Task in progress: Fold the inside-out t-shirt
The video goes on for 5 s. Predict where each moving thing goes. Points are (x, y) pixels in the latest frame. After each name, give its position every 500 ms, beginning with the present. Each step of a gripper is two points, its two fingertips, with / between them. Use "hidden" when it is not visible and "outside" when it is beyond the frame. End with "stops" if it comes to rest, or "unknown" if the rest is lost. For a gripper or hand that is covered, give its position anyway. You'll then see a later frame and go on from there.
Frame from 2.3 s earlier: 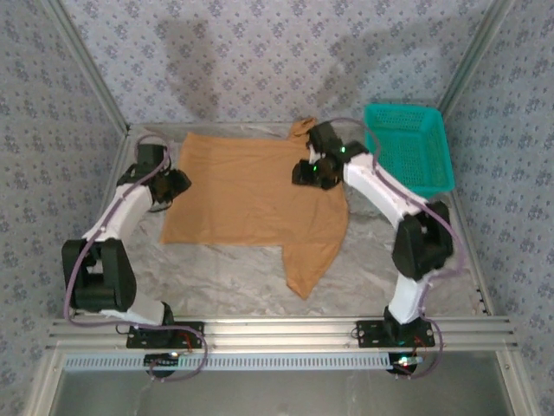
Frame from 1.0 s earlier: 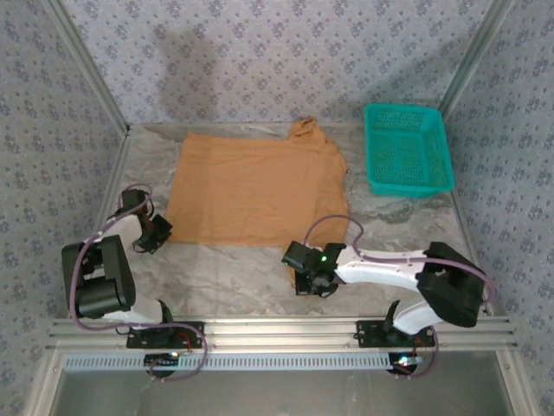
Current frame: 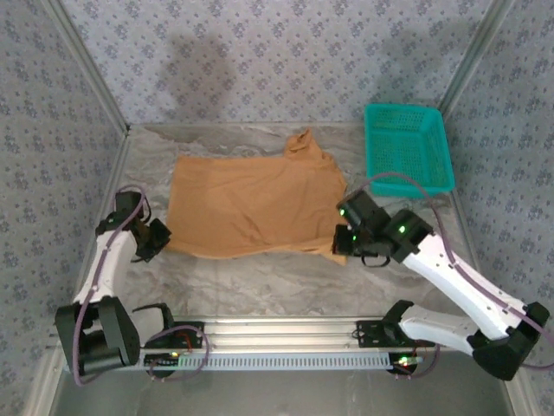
robot's left gripper: (165, 243)/(165, 243) (164, 215)/(164, 215) (164, 202)/(164, 202) (157, 207)/(165, 203) (182, 215)/(185, 210) (163, 230)/(166, 224) (193, 201)/(198, 198) (190, 213)/(193, 211) (189, 213)/(192, 211) (189, 213)/(192, 212) (189, 219)/(192, 218)
robot's right gripper: (339, 245)/(340, 245) (323, 205)/(324, 205) (313, 184)/(314, 185) (315, 181)/(327, 182) (308, 224)/(315, 225) (318, 229)/(324, 231) (306, 205)/(314, 206) (289, 199)/(299, 197) (289, 199)/(294, 198) (285, 191)/(285, 191) (267, 182)/(274, 180)

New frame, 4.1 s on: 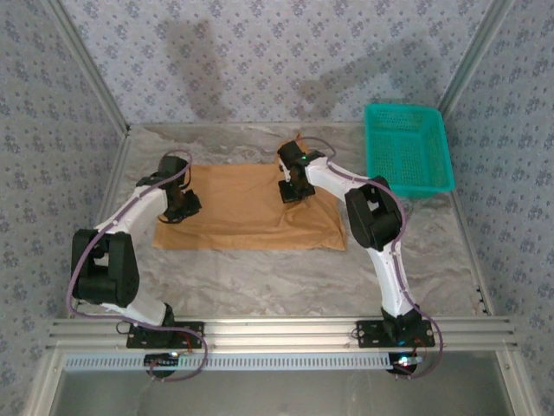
orange t-shirt: (256, 203) (256, 202) (255, 201) (257, 204) (265, 210) (271, 215) stops
robot's left gripper: (189, 213)/(192, 211) (189, 214)/(192, 213) (190, 221)/(193, 220) (186, 221)/(189, 220) (172, 233)/(174, 231) (176, 228)/(179, 226) (179, 224)/(182, 222) (180, 224)/(183, 222) (180, 224)/(183, 222) (182, 224)/(185, 222) (185, 220)/(188, 218)
robot's right gripper: (291, 199)/(291, 199) (283, 190)/(284, 190) (269, 184)/(277, 183) (303, 217)/(313, 216) (324, 239)/(328, 239) (316, 228)/(326, 228) (298, 208)/(310, 207) (299, 210)/(305, 209) (298, 202)/(298, 202) (298, 202)/(308, 201) (309, 229)/(320, 229)

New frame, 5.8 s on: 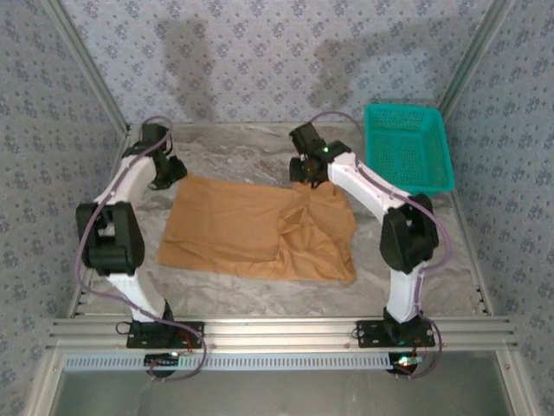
orange t-shirt: (261, 228) (261, 228) (261, 227) (261, 227) (262, 225) (262, 222) (262, 222) (261, 229) (260, 236) stops
robot's left gripper: (173, 181)/(180, 176) (180, 175)/(188, 171) (182, 175)/(184, 174) (185, 173)/(185, 173) (177, 168)/(186, 164) (181, 177)/(188, 173) (184, 172)/(184, 172) (173, 169)/(173, 169) (165, 201)/(165, 201) (167, 228)/(168, 227) (174, 215)/(180, 212)
robot's right gripper: (297, 175)/(312, 175) (317, 163)/(331, 166) (319, 160)/(322, 160) (318, 146)/(319, 147) (316, 132)/(317, 132) (316, 133)/(317, 133) (316, 134)/(316, 134) (330, 152)/(330, 153) (344, 205)/(345, 205) (346, 251)/(348, 252) (334, 228)/(346, 233)

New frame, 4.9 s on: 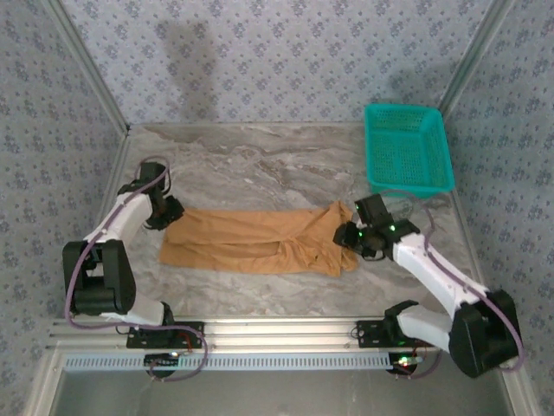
robot's left gripper: (170, 221)/(176, 217) (181, 213)/(186, 210) (176, 219)/(181, 216) (169, 215)/(175, 211) (169, 231)/(176, 226) (172, 229)/(173, 228) (169, 216)/(171, 215) (162, 216)/(169, 211) (170, 225)/(177, 219) stops
robot's right gripper: (338, 239)/(350, 245) (334, 218)/(336, 219) (338, 189)/(339, 189) (329, 206)/(340, 209) (309, 237)/(320, 236) (316, 236)/(317, 236) (320, 244)/(321, 244) (321, 251)/(335, 251) (330, 253)/(341, 255) (334, 251)/(335, 251) (337, 264)/(338, 264)

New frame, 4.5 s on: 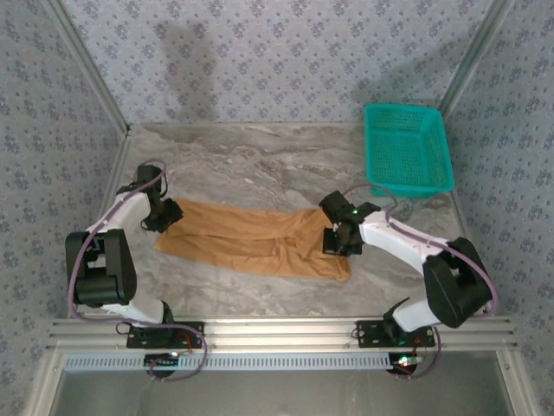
orange t-shirt: (255, 241) (255, 241) (255, 242) (255, 243) (255, 243) (262, 245) (272, 246) (282, 248) (278, 248) (262, 247) (243, 248)
robot's left gripper: (170, 225)/(176, 220) (169, 226)/(176, 221) (168, 224)/(175, 219) (187, 214)/(193, 210) (174, 230)/(181, 225) (169, 230)/(177, 225) (168, 229)/(176, 223) (204, 241)/(212, 236) (187, 218)/(196, 213) (181, 223)/(187, 217) (169, 220)/(175, 212)
robot's right gripper: (334, 251)/(335, 251) (337, 263)/(338, 263) (334, 264)/(348, 267) (318, 243)/(328, 246) (329, 246)/(349, 251) (334, 250)/(358, 256) (331, 247)/(338, 248) (355, 246)/(356, 246) (351, 225)/(352, 225) (315, 213)/(316, 213) (243, 219)/(244, 219)

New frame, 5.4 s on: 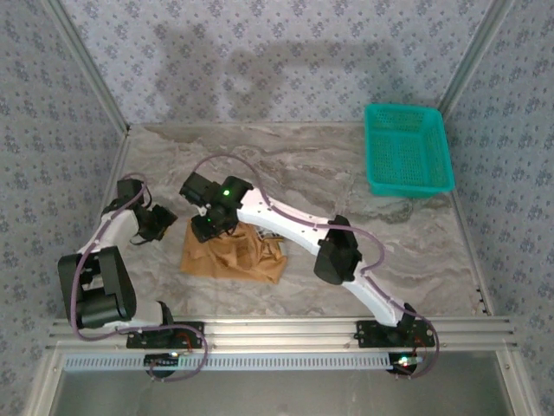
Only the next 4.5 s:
orange t-shirt: (233, 250) (233, 250) (233, 249) (234, 249) (234, 246) (235, 242) (234, 241) (234, 240) (239, 239) (243, 240)
robot's left gripper: (168, 229)/(173, 221) (192, 228)/(200, 221) (221, 236)/(233, 234) (223, 227)/(223, 227) (197, 202)/(205, 200) (195, 231)/(205, 228) (204, 255)/(207, 255) (185, 217)/(185, 217) (184, 217)/(188, 215) (203, 246)/(211, 242)
robot's right gripper: (204, 234)/(216, 228) (260, 230)/(270, 228) (266, 241)/(275, 241) (276, 247)/(283, 248) (276, 254)/(284, 254) (265, 231)/(273, 231) (261, 233)/(270, 233) (270, 245)/(277, 244) (273, 245)/(284, 244) (261, 227)/(273, 226)

